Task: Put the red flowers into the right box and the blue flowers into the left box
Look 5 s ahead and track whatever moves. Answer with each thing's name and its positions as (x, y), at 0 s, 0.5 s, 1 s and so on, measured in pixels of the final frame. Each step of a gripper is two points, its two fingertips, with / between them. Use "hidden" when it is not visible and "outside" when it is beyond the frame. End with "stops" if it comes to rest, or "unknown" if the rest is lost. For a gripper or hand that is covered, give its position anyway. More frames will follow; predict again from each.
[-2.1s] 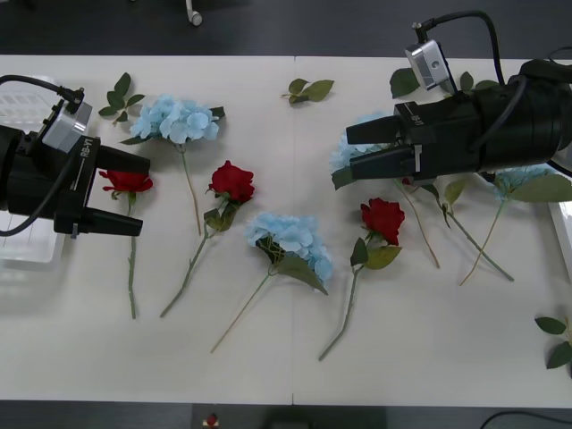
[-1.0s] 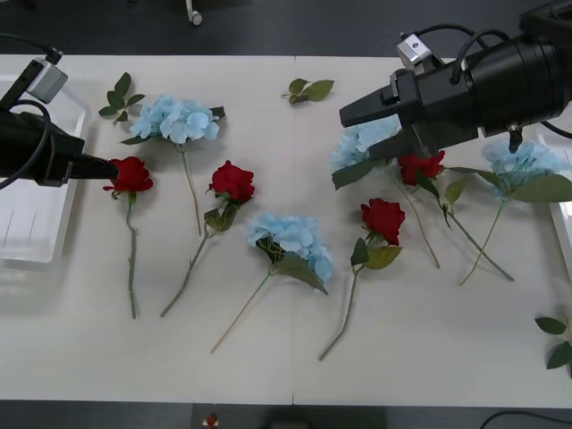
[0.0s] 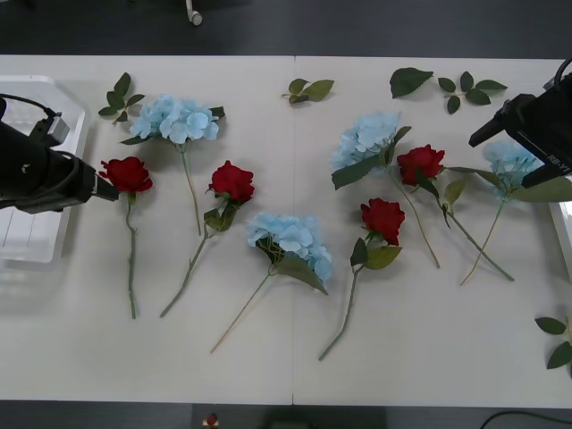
red rose with bare stem: (130, 216) (130, 216) (130, 216) (130, 216) (130, 216) (130, 216) (131, 216) (133, 215) (118, 204) (104, 178) (116, 124)
blue hydrangea: (517, 188) (514, 188) (509, 188) (496, 188) (485, 177) (474, 159) (450, 120) (423, 81) (361, 59) (321, 76) (337, 87)
robot's left gripper: (112, 196)/(65, 206) (128, 212)/(81, 221) (148, 220)/(104, 227) (144, 224)/(99, 229) (146, 225)/(101, 229) (145, 224)/(100, 227) (147, 226)/(118, 227) (132, 226)/(132, 226) (114, 214)/(113, 214) (99, 200)/(98, 200) (121, 154)/(121, 154)
robot's right gripper: (476, 144)/(523, 180) (481, 188)/(530, 206) (477, 192)/(524, 209) (465, 204)/(510, 217) (489, 211)/(496, 213) (485, 198)/(485, 199) (447, 151)/(447, 151) (418, 119)/(418, 119) (342, 104)/(342, 104) (311, 122)/(310, 121) (329, 130)/(329, 130)

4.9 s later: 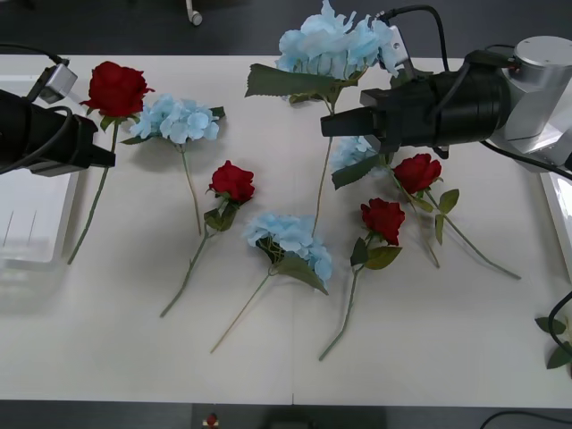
red rose with bare stem: (109, 134) (146, 85) (210, 80) (280, 80) (325, 80) (333, 86) stops
blue hydrangea: (328, 80) (375, 114) (413, 147) (425, 173) stops
robot's left gripper: (112, 160)/(112, 160) (158, 123)/(158, 123) (220, 106)/(220, 106) (290, 109)/(290, 109) (341, 99)/(340, 99) (345, 107)/(345, 107) (345, 107)/(345, 107) (345, 107)/(345, 107) (345, 107)/(345, 107) (345, 107)/(345, 107) (350, 103)/(341, 110)
robot's right gripper: (321, 125)/(321, 125) (384, 151)/(384, 151) (425, 180)/(425, 180) (431, 191)/(445, 185) (434, 201)/(439, 181) (487, 177)/(474, 165) (429, 186)/(404, 170) (357, 234)/(345, 216) (296, 212)/(292, 201) (290, 202)/(290, 202) (290, 202)/(290, 202)

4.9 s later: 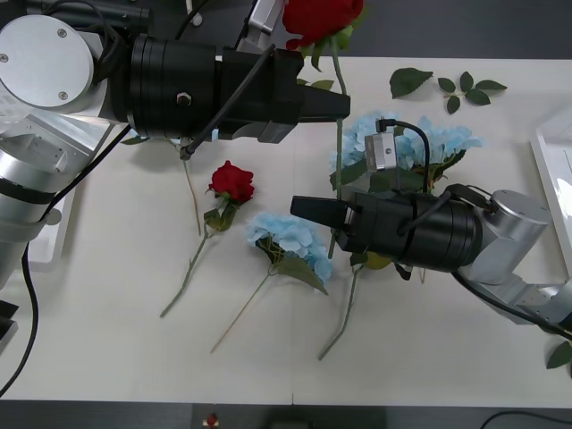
red rose with bare stem: (332, 88) (327, 88) (375, 84) (498, 66) hidden hidden hidden (567, 166) (568, 165) (568, 164) hidden
robot's left gripper: (347, 106)/(344, 108) (362, 93)/(332, 118) (350, 91)/(319, 115) (248, 98)/(209, 114) (185, 107)/(141, 128) (187, 134)/(142, 149) (184, 164)/(137, 172) (199, 170)/(153, 178) (206, 172)/(162, 181) (207, 169)/(163, 178) (206, 178)/(162, 186)
robot's right gripper: (290, 202)/(290, 202) (290, 202)/(290, 202) (355, 185)/(355, 185) (502, 156)/(502, 156) outside outside outside outside outside (552, 186)/outside (477, 232)/(509, 203)

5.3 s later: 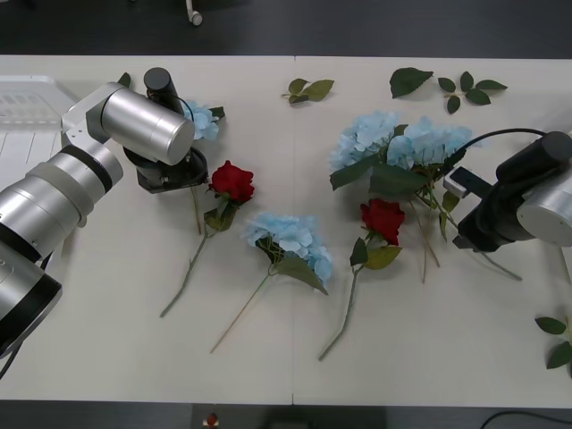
blue hydrangea: (425, 172) (426, 170) (428, 168) (425, 169) (421, 170) (431, 159) (445, 155) stops
red rose with leaves: (440, 201) (440, 201) (440, 201) (440, 201) (441, 201) (478, 183) (541, 142) (565, 120) hidden hidden hidden
blue hydrangea: (178, 139) (179, 141) (180, 142) (146, 103) (103, 54) (13, 50) (2, 101) (7, 134) (12, 141) (12, 148) (11, 155)
robot's left gripper: (204, 178)/(162, 187) (196, 181)/(169, 186) (184, 186)/(184, 186) (182, 160)/(181, 160) (116, 104)/(116, 104) outside outside outside outside outside (11, 162)/outside
robot's right gripper: (459, 241)/(489, 213) (443, 236)/(474, 213) (449, 235)/(481, 214) (449, 234)/(472, 219) (456, 230)/(458, 228) (493, 203)/(495, 202) (563, 175)/(565, 174) outside outside outside outside

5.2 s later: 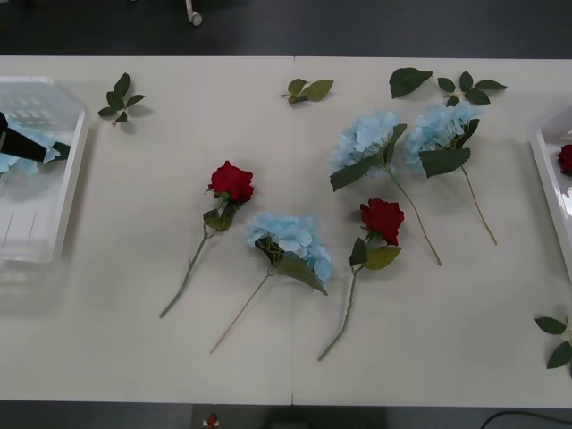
blue hydrangea: (448, 154) (448, 154) (448, 154) (448, 154) (449, 153) (456, 152) (455, 150) stops
red rose with leaves: (216, 219) (216, 219) (216, 219) (216, 219) (216, 219) (216, 219) (216, 219) (210, 180) (220, 127) (258, 93) (261, 61)
robot's left gripper: (38, 154)/outside (146, 216)/(99, 208) (194, 237)/(145, 225) (231, 237)/(187, 223) (229, 242)/(189, 224) (227, 251)/(188, 233) (215, 245)/(207, 241) (208, 209)/(208, 208) (225, 162)/(224, 162) (271, 132)/(270, 132) (276, 95)/(275, 95)
robot's right gripper: outside outside (530, 159)/(569, 147) (443, 184)/(478, 172) (421, 175)/(456, 166) (436, 180)/(472, 171) (436, 178)/(471, 168) (444, 180)/(480, 169) (448, 175)/(485, 165) (473, 162)/(506, 151) (504, 145)/(512, 140)

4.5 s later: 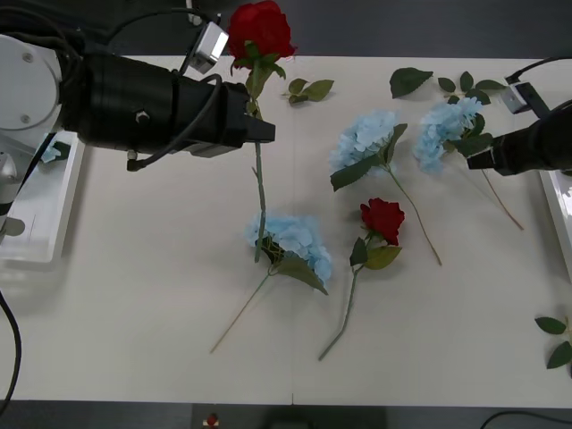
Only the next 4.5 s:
red rose with leaves: (258, 93) (261, 61) (267, 56) (270, 54) (270, 54) (270, 54) (270, 54) (271, 56) (278, 57) (356, 60)
robot's left gripper: (271, 132)/(270, 132) (276, 95)/(275, 95) (280, 63)/(279, 63) (288, 75)/(288, 75) (288, 75)/(288, 75) (288, 75)/(288, 75) (288, 75)/(288, 75) (289, 75)/(288, 76) (294, 68)/(284, 81) (294, 69)/(283, 82)
robot's right gripper: (473, 162)/(506, 151) (504, 145)/(512, 140) (475, 187)/(464, 178) (384, 177)/(380, 163) (312, 160)/(307, 156) (261, 162)/(263, 157) (234, 163)/(236, 163) (232, 166)/(233, 166) (234, 161)/(235, 161) (321, 159)/(321, 159)

